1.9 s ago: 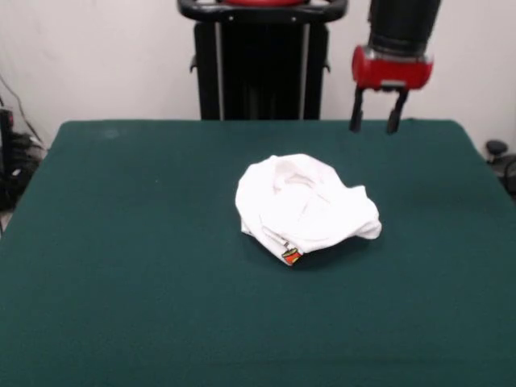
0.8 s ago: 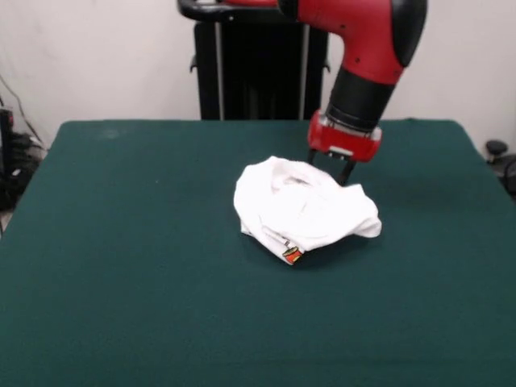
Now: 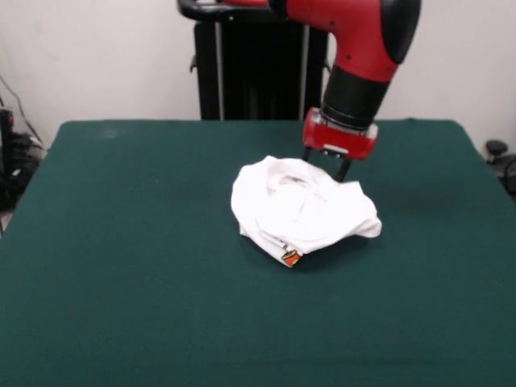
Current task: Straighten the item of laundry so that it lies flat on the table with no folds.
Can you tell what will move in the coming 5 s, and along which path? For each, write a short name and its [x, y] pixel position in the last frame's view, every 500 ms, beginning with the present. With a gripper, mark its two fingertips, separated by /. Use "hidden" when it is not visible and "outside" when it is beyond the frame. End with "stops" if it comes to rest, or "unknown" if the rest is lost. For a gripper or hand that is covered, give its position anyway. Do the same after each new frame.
white printed T-shirt: [298, 209] [298, 204] [300, 202] [301, 202] [302, 203] [301, 203] [301, 202] [301, 202] [301, 202] [304, 199] [305, 198]
gripper: [330, 191]/[305, 184] [329, 173]/[302, 166] [339, 166]/[311, 159] [355, 168]/[327, 162] [366, 177]/[335, 172] [374, 184]/[342, 178] [384, 186]/[350, 181] [374, 197]/[340, 190] [353, 225]/[323, 217] [351, 228]/[324, 221] [338, 227]/[333, 225]

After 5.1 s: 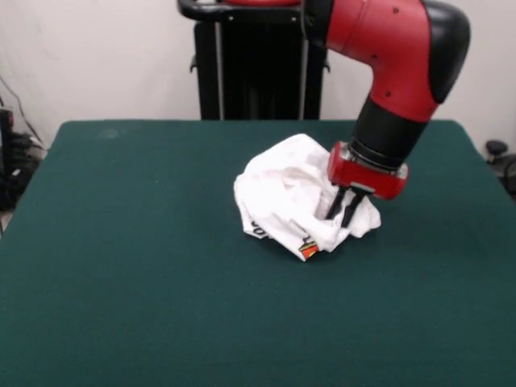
white printed T-shirt: [305, 198] [315, 179] [359, 130] [383, 87] [381, 107] [312, 146] [290, 171] [265, 177] [252, 175] [246, 174] [251, 179]
gripper: [336, 226]/[336, 226] [348, 199]/[348, 199] [370, 113]/[370, 113] [407, 42]/[407, 42] [416, 50]/[416, 50] [345, 94]/[345, 94] [302, 110]/[302, 110] [262, 123]/[262, 123] [260, 120]/[260, 120] [236, 113]/[234, 110] [249, 119]/[240, 99]

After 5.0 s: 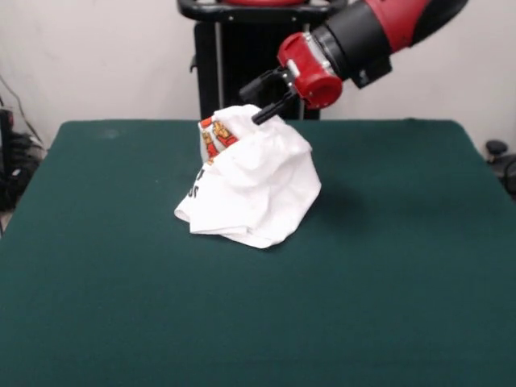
gripper: [250, 117]/[241, 98] [253, 90]/[247, 74] [262, 128]/[249, 112] [287, 155]/[269, 138] [297, 155]/[278, 138] [280, 150]/[261, 132] [268, 144]/[249, 126] [255, 145]/[236, 127] [255, 156]/[235, 139] [275, 167]/[267, 161] [281, 167]/[281, 167]

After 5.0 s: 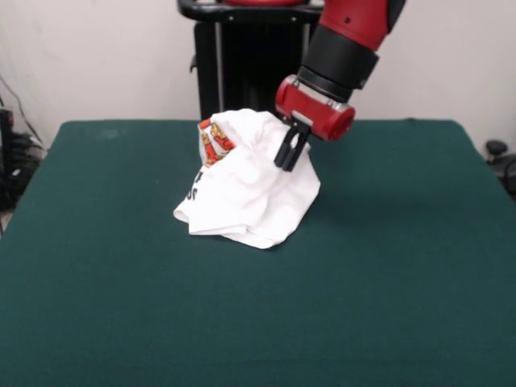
gripper: [281, 167]/[281, 167] [303, 169]/[285, 157] [314, 171]/[292, 156] [316, 172]/[293, 157] [304, 164]/[304, 164] [301, 162]/[301, 162] [312, 159]/[295, 146] [303, 147]/[281, 130] [288, 138]/[267, 119] [273, 158]/[253, 139] [265, 176]/[246, 158]

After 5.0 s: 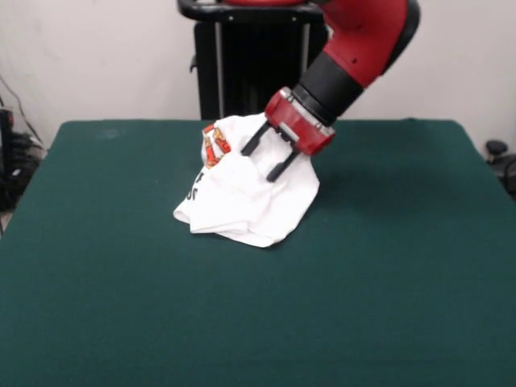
white printed T-shirt: [251, 181] [248, 184] [250, 181] [259, 175] [289, 164] [325, 157] [341, 156] [331, 159] [279, 150] [114, 142] [42, 122]
gripper: [264, 178]/[245, 159] [246, 176]/[246, 176] [256, 162]/[256, 162] [293, 142]/[293, 142] [342, 143]/[342, 143] [383, 142]/[383, 142] [394, 138]/[394, 138] [332, 133]/[332, 133] [213, 118]/[213, 118] [59, 66]/[59, 66] outside

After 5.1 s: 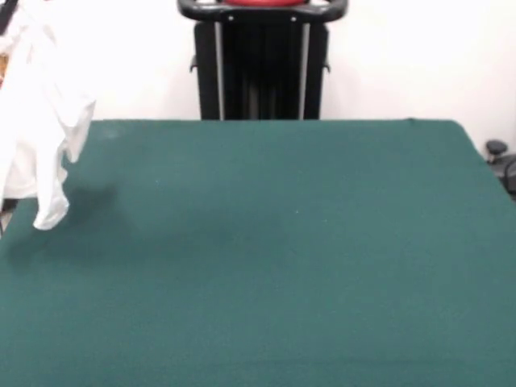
white printed T-shirt: [32, 117] [131, 141] [204, 166] [223, 178] [235, 172] [264, 161] [297, 149] [313, 173] stops
gripper: outside [91, 60]/[91, 60] [203, 105]/[203, 105] [244, 120]/[244, 120] [252, 110]/[252, 110] [277, 86]/[277, 86] [317, 76]/[317, 76] [324, 89]/[316, 66] [327, 70]/[319, 49] [297, 80]/[288, 61] [251, 101]/[243, 85]

